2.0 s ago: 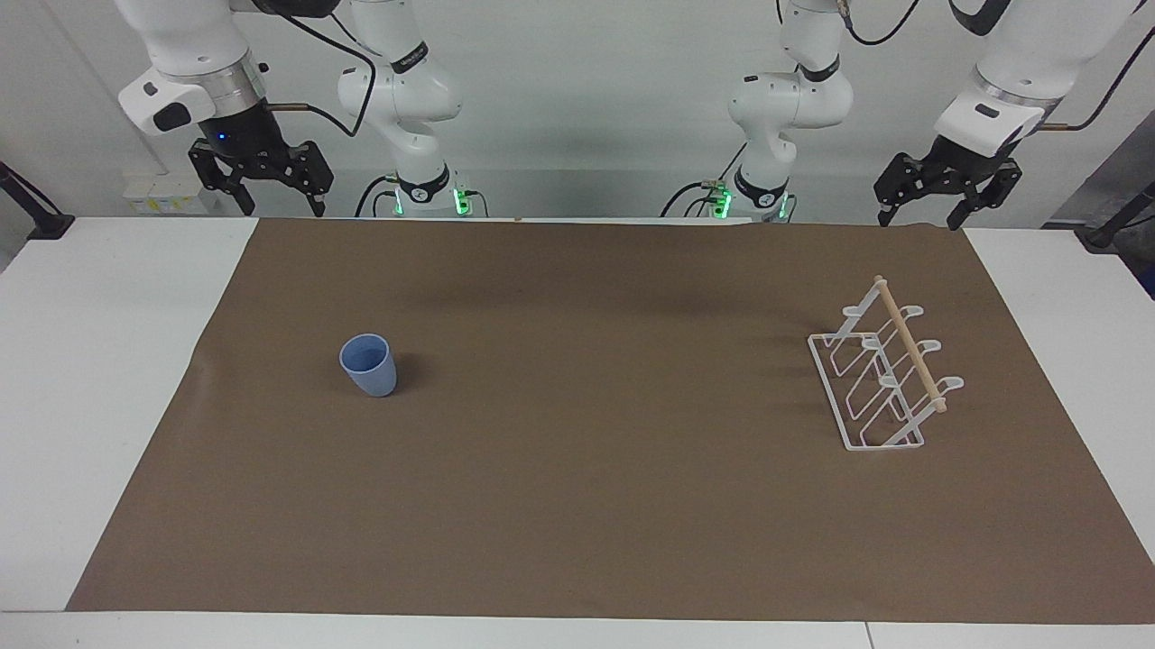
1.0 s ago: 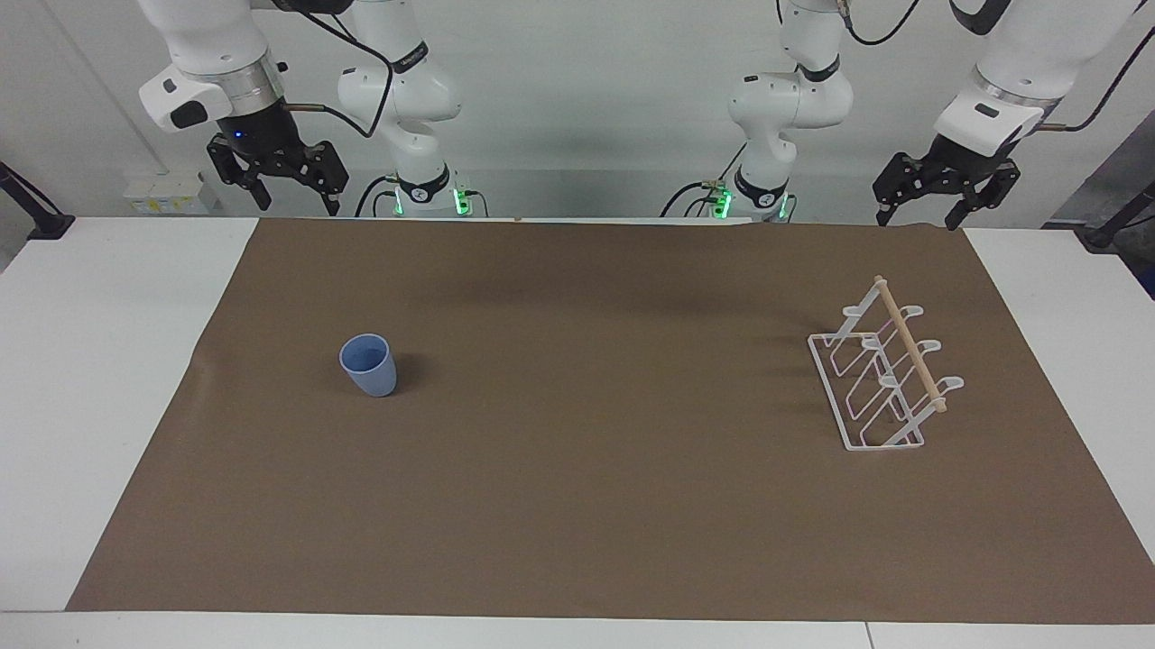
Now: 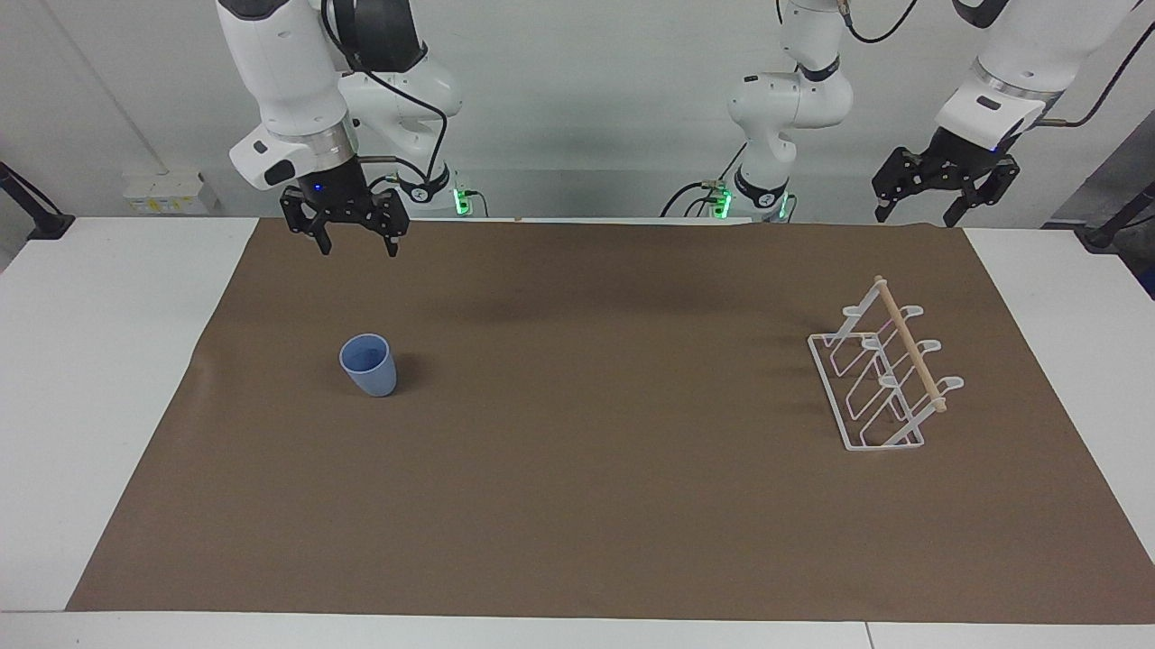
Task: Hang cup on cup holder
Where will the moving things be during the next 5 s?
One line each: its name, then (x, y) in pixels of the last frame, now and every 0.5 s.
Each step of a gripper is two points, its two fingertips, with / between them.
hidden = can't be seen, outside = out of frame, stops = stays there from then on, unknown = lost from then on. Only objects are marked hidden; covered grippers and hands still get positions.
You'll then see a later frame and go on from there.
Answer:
blue plastic cup: (368, 364) (368, 364) (368, 364) (368, 364) (368, 364) (368, 364) (370, 366) (364, 364) (338, 319) (363, 279) (449, 250)
robot's left gripper: (883, 216)/(947, 220) (883, 216)/(947, 220) (877, 216)/(941, 220) (874, 215)/(938, 220) (874, 215)/(938, 220) (874, 215)/(938, 220) (874, 215)/(938, 220) (874, 215)/(938, 220) (879, 215)/(943, 219) (878, 213)/(941, 217) (848, 209)/(912, 220)
robot's right gripper: (336, 273)/(397, 274) (352, 320)/(408, 321) (362, 352)/(416, 352) (366, 362)/(418, 363) (370, 360)/(421, 361) (371, 364)/(418, 364) (389, 368)/(395, 368) (386, 364)/(390, 364) (360, 314)/(364, 313) (383, 242)/(386, 241) (461, 228)/(464, 227)

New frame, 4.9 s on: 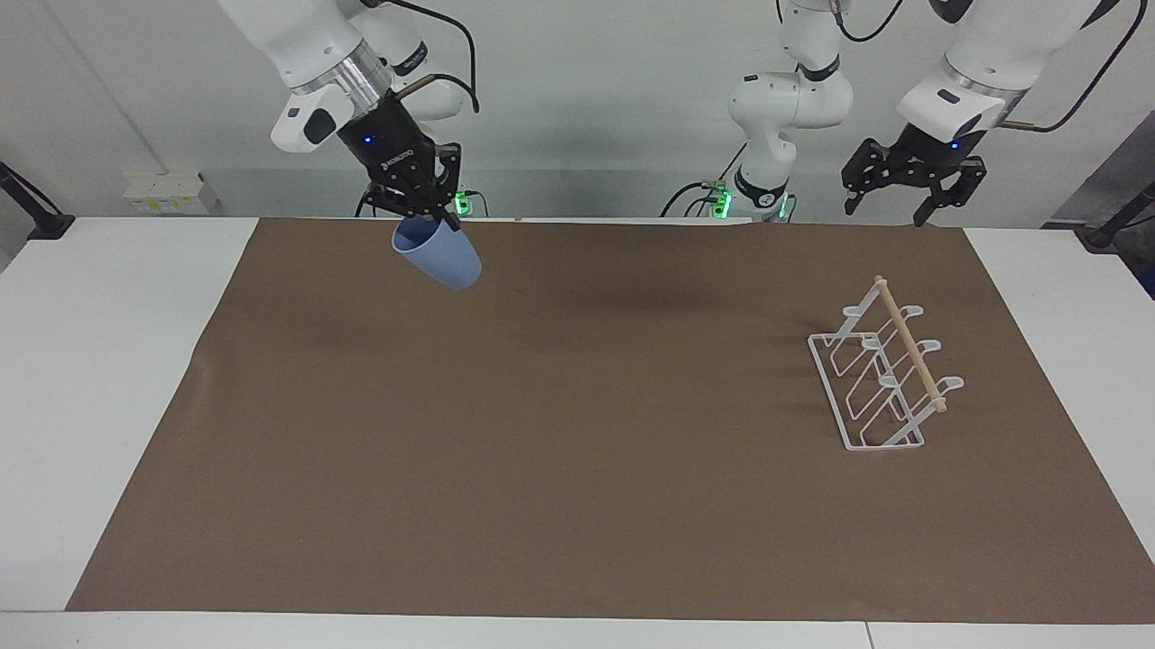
blue plastic cup: (437, 252) (518, 234) (591, 224) (630, 224) (655, 218) stops
robot's left gripper: (856, 210)/(920, 219) (801, 204)/(861, 234) (746, 194)/(789, 239) (696, 176)/(719, 220) (664, 185)/(683, 224) (666, 189)/(686, 226) (666, 197)/(687, 234) (667, 207)/(686, 236) (667, 208)/(685, 236) (665, 208)/(683, 237) (672, 213)/(690, 242)
robot's right gripper: (449, 230)/(453, 229) (527, 211)/(530, 209) (621, 199)/(624, 197) (660, 203)/(663, 202) (669, 194)/(672, 192) (670, 195)/(673, 193) (669, 195)/(672, 194) (669, 196)/(672, 195) (668, 197)/(671, 195) (656, 203)/(671, 196) (638, 212)/(664, 199)

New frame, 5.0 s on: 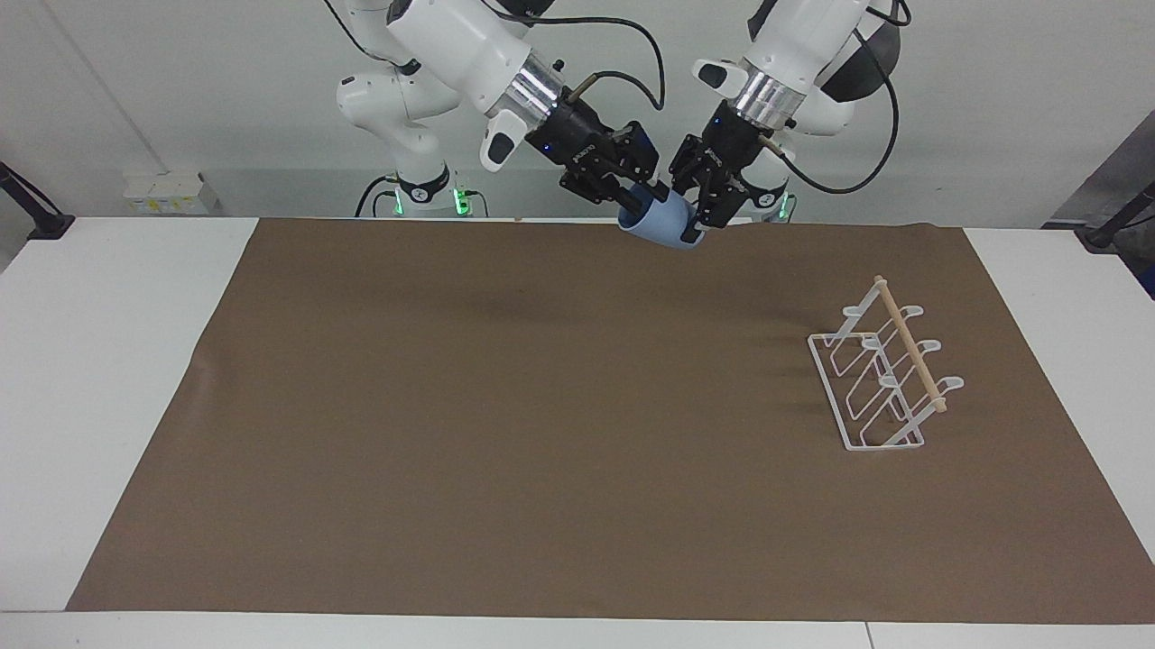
blue plastic cup: (662, 218) (741, 241) (798, 252) (862, 277) (904, 304) (908, 337) (911, 352) (916, 361) (891, 388) (863, 398) (863, 398)
robot's left gripper: (673, 213)/(691, 242) (740, 230)/(757, 257) (828, 243)/(845, 266) (909, 258)/(923, 285) (919, 285)/(933, 315) (924, 312)/(934, 346) (925, 328)/(933, 362) (933, 337)/(940, 372) (926, 332)/(935, 375) (914, 318)/(934, 358) (869, 293)/(916, 311)
robot's right gripper: (638, 212)/(664, 200) (569, 240)/(596, 221) (484, 230)/(515, 212) (365, 214)/(402, 203) (297, 208)/(334, 204) (302, 200)/(342, 199) (298, 201)/(344, 200) (285, 196)/(353, 195) (284, 189)/(352, 188) stops

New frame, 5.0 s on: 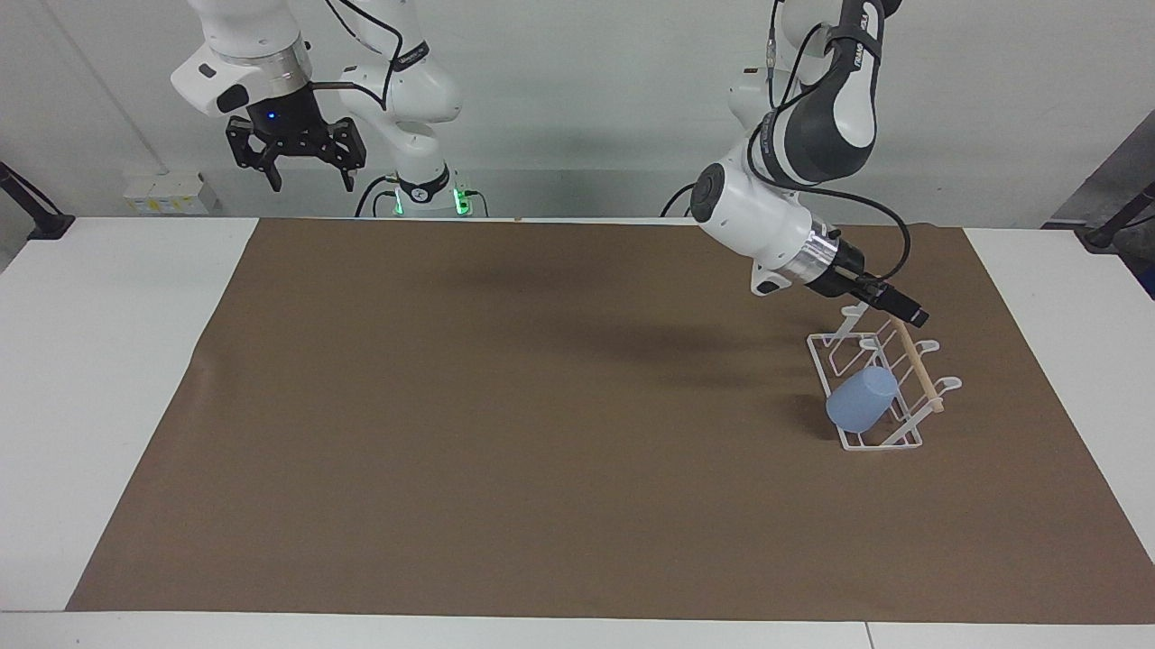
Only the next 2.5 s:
robot's left gripper: (869, 293)/(915, 310) (841, 278)/(901, 286) (842, 257)/(907, 261) (849, 228)/(911, 231) (879, 222)/(941, 223) (904, 230)/(967, 229)

